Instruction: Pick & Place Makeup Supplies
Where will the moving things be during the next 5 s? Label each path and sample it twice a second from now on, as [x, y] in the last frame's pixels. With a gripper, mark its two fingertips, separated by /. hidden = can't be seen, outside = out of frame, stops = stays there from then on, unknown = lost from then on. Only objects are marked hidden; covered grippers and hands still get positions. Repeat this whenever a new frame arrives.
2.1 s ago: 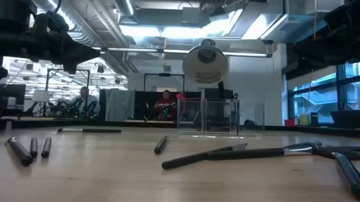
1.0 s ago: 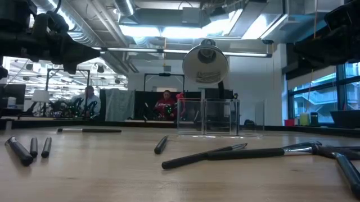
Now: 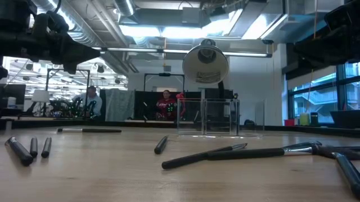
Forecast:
black and silver eyeshadow brush: [318, 146] [318, 146] [318, 146] [318, 146] [318, 146] [318, 146] [318, 146] [318, 146] [318, 146] [330, 146] [348, 144]
thin black makeup brush: [344, 148] [344, 148] [344, 148] [344, 148] [344, 148] [344, 148] [344, 148] [344, 148] [344, 148] [348, 148] [353, 148]
fluffy makeup brush: [340, 153] [340, 153] [340, 153] [340, 153] [340, 153] [340, 153] [340, 153] [340, 153] [340, 153] [343, 153] [348, 153]
robot's left gripper: [100, 55]/[100, 55] [100, 55]/[100, 55] [100, 55]/[100, 55] [100, 55]/[100, 55] [102, 54]/[102, 54] [101, 57]/[101, 57] [101, 66]/[101, 65] [101, 69]/[101, 69] [101, 75]/[101, 74] stops
robot's right gripper: [299, 50]/[295, 51] outside/[293, 1] [280, 46]/[279, 49] [280, 67]/[279, 70] [259, 83]/[258, 86] [236, 97]/[236, 99] [276, 114]/[286, 123] [307, 105]/[322, 109] [292, 137]/[313, 141] [319, 150]/[339, 150] [343, 155]/[351, 154]

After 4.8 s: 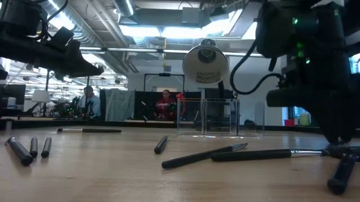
black and silver eyeshadow brush: [344, 145] [353, 143] [356, 143] [354, 143] [354, 143] [355, 144] [354, 144] [322, 121] [290, 102] [271, 95] [251, 89]
thin black makeup brush: [353, 148] hidden hidden hidden hidden hidden hidden [349, 147] [345, 146] [340, 145] [334, 144]
robot's left gripper: [101, 74]/[101, 74] [101, 73]/[102, 73] [101, 73]/[102, 73] [101, 72]/[102, 72] [101, 72]/[102, 72] [101, 72]/[102, 71] [101, 72]/[102, 72] [101, 72]/[102, 71] [102, 70]/[102, 69] [102, 67]/[103, 66] [103, 65]/[103, 65]
robot's right gripper: [334, 148]/[346, 146] [343, 148]/[350, 146] [351, 149]/[358, 147] [341, 128]/[348, 127] [359, 142]/outside outside outside [302, 119]/[304, 120] [260, 64]/[261, 65] [247, 60]/[249, 61] [241, 76]/[243, 76]

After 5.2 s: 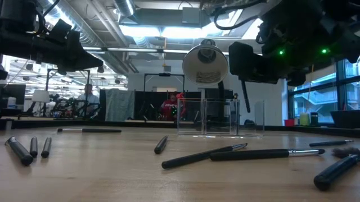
black pointed makeup brush: [161, 145] [161, 145] [161, 145] [161, 145] [161, 145] [160, 144] [154, 142] [147, 140] [141, 139] stops
slim black angled makeup brush: [204, 156] [204, 156] [204, 156] [204, 156] [204, 156] [202, 155] [191, 152] [180, 149] [172, 147] stops
black brush with long silver ferrule: [267, 154] [267, 154] [267, 154] [267, 154] [267, 154] [267, 154] [264, 153] [261, 151] [257, 151] [251, 151] [250, 151]
black and silver eyeshadow brush: [244, 86] [241, 108] [240, 113] stops
robot's left gripper: [103, 65]/[103, 65] [103, 65]/[104, 65] [104, 65]/[105, 65] [104, 69]/[104, 68] [104, 68]/[104, 68] [104, 68]/[104, 68] [105, 75]/[105, 74] [109, 75]/[109, 74] [117, 65]/[116, 63] [136, 75]/[134, 74] [166, 85]/[164, 85]
robot's right gripper: [239, 78]/[242, 79] [235, 72]/[243, 74] [237, 46]/[242, 56] [283, 114]/[284, 125] [298, 113]/[284, 117] [310, 157]/[292, 154] [299, 163]/[295, 161] [295, 171]/[288, 168] [287, 154]/[284, 153] [276, 141]/[275, 141] [269, 126]/[267, 124]

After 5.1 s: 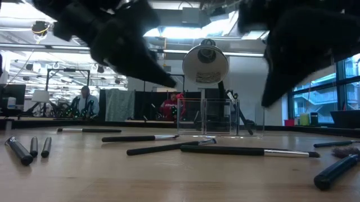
slim black angled makeup brush: [172, 147] [172, 147] [171, 147] [169, 146] [167, 146] [163, 145] stops
black brush with long silver ferrule: [250, 151] [250, 151] [245, 150] [242, 148] [234, 134] [210, 73] [209, 39] [212, 36] [214, 33] [213, 35] [213, 36]
robot's left gripper: [178, 87]/[176, 86] [243, 97]/[243, 97] [249, 144]/[250, 151] [239, 152]/[239, 154] [235, 142]/[235, 143] [222, 69]/[223, 70] [212, 37]/[212, 37] [215, 34]/[216, 33] [217, 32]/[217, 31] [216, 34]/[217, 33] [216, 35]/[217, 34]
robot's right gripper: [262, 106]/[262, 104] [253, 59]/[258, 60] [254, 57]/[259, 58] [255, 59]/[261, 61] [266, 26]/[271, 31] outside [263, 50]/[268, 59] [245, 29]/[258, 48] outside/[238, 13] [265, 27]/[269, 29] outside

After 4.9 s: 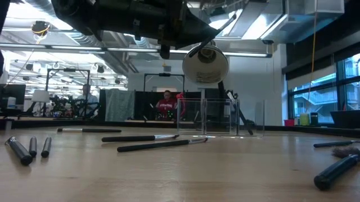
black brush with long silver ferrule: [213, 36] [213, 36] [213, 36] [212, 37] [212, 37] [211, 38] [213, 44] [226, 63] [249, 66] [249, 83] [248, 100]
robot's left gripper: [216, 35]/[216, 34] [216, 36]/[216, 35] [215, 35]/[216, 34] [216, 35]/[216, 34] [216, 35]/[216, 34] [215, 37]/[216, 36] [213, 43]/[217, 39] [209, 56]/[216, 49] [207, 65]/[214, 62] [213, 62]/[218, 60] [216, 60]/[220, 57]
robot's right gripper: outside outside [253, 15]/[249, 30] [225, 12]/[223, 26] [220, 24]/[219, 34] [220, 25]/[219, 30] [219, 31]/[219, 33] [230, 44]/[231, 46] [244, 54]/[245, 55] [238, 84]/[239, 85] [234, 90]/[237, 93]

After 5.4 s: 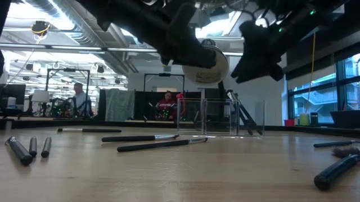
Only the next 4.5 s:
black pointed makeup brush: [140, 138] [140, 138] [140, 138] [140, 138] [136, 138] [134, 136] [157, 95] [182, 63] [191, 52] [193, 50]
robot's left gripper: [212, 67]/[214, 66] [197, 91]/[197, 90] [163, 115]/[164, 113] [161, 132]/[164, 134] [152, 138]/[155, 140] [153, 138]/[154, 139] [170, 98]/[171, 98] [200, 51]/[201, 51] [206, 45]/[207, 44] [207, 43]/[208, 42]
robot's right gripper: [231, 76]/[236, 81] [242, 55]/[245, 63] [241, 56]/[245, 63] [240, 68]/[244, 74] [239, 67]/[243, 73] [238, 66]/[242, 73] [235, 53]/[239, 61] [204, 32]/[208, 46] [213, 38]/[217, 54] [210, 35]/[213, 50]

